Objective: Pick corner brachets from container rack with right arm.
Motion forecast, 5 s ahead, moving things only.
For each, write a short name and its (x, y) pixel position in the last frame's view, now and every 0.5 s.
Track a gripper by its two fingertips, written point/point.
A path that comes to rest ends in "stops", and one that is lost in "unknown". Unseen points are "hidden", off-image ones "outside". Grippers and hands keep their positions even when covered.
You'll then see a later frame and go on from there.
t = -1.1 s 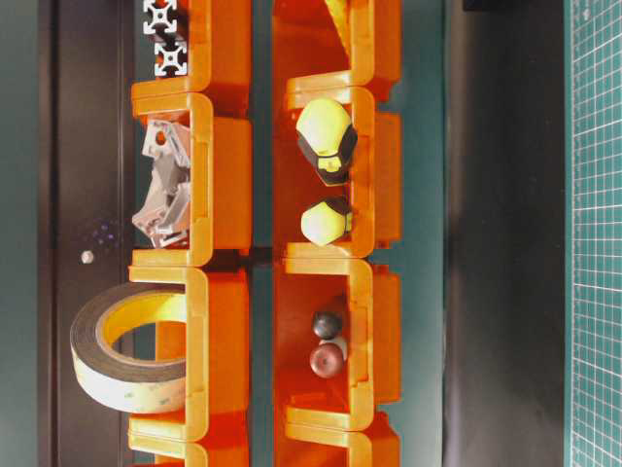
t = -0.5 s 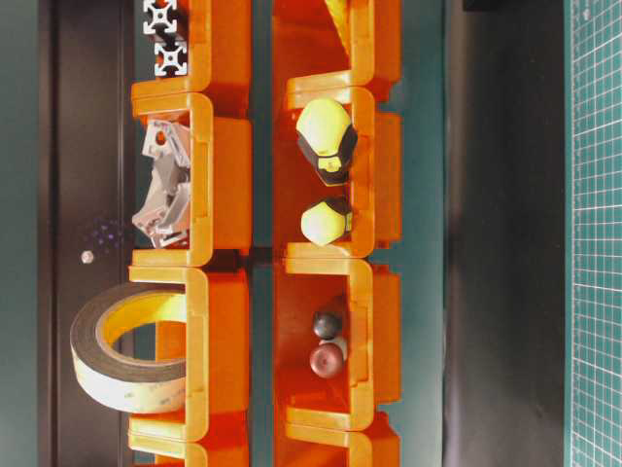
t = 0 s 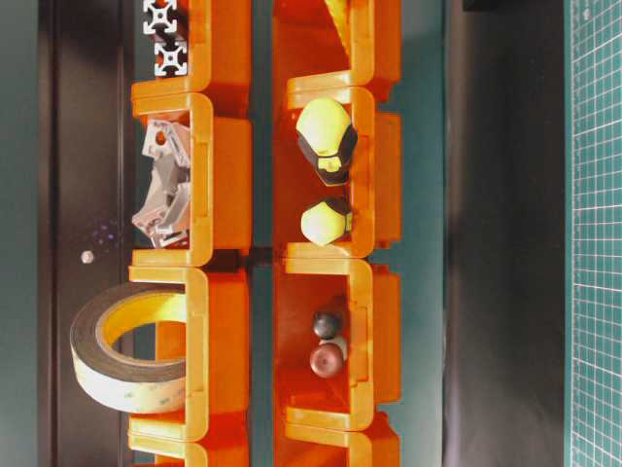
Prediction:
silver corner bracket: (154, 213) (154, 213) (154, 213) (154, 213) (154, 214) (154, 214) hidden hidden hidden (255, 41) (579, 139)
black robot gripper: outside (16, 43)/(13, 37) (89, 162)/(87, 153) (150, 205)/(152, 196) (154, 206)/(158, 195) (158, 206)/(164, 194) outside outside outside (233, 64)/(269, 27) (560, 185)/(620, 107)

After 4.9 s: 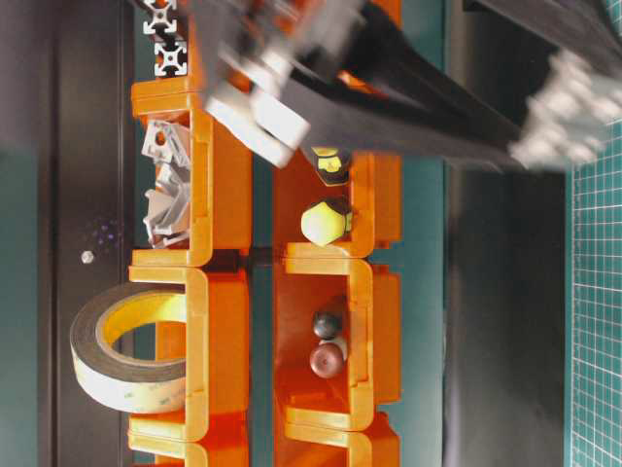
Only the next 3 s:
silver corner bracket: (569, 112) (620, 241) hidden hidden hidden hidden hidden
black robot gripper: (544, 163)/(620, 78) (620, 266)/(620, 220) (620, 300)/(620, 253) (605, 294)/(618, 229) (394, 169)/(481, 83) outside outside

